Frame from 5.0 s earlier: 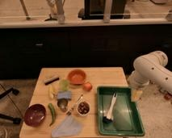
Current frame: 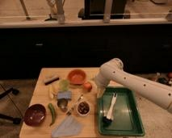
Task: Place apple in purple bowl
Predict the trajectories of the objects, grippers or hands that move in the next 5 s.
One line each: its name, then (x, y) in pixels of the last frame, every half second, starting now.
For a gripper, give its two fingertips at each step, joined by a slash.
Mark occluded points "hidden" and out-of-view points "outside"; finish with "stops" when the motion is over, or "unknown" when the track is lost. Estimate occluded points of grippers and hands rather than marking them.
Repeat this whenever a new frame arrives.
robot's right gripper: (98, 97)/(91, 81) (97, 96)/(90, 80) (97, 96)/(89, 81) (96, 96)/(89, 81) (95, 94)/(87, 79) (92, 94)/(84, 78) (91, 93)/(83, 79) (92, 93)/(83, 78) (91, 94)/(83, 80) stops

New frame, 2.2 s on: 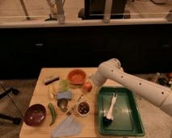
robot's right gripper: (94, 94)/(86, 78) (92, 94)/(84, 78) (92, 93)/(83, 79) (92, 93)/(84, 78) (91, 94)/(83, 80) (92, 95)/(84, 81) (92, 95)/(84, 81) (92, 96)/(85, 82) (93, 96)/(85, 82) (94, 97)/(86, 82) (94, 97)/(87, 83)

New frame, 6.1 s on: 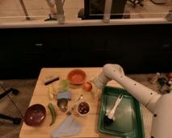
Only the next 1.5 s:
robot's right gripper: (95, 97)/(87, 83) (92, 96)/(84, 82) (91, 95)/(83, 83) (88, 91)/(86, 88)

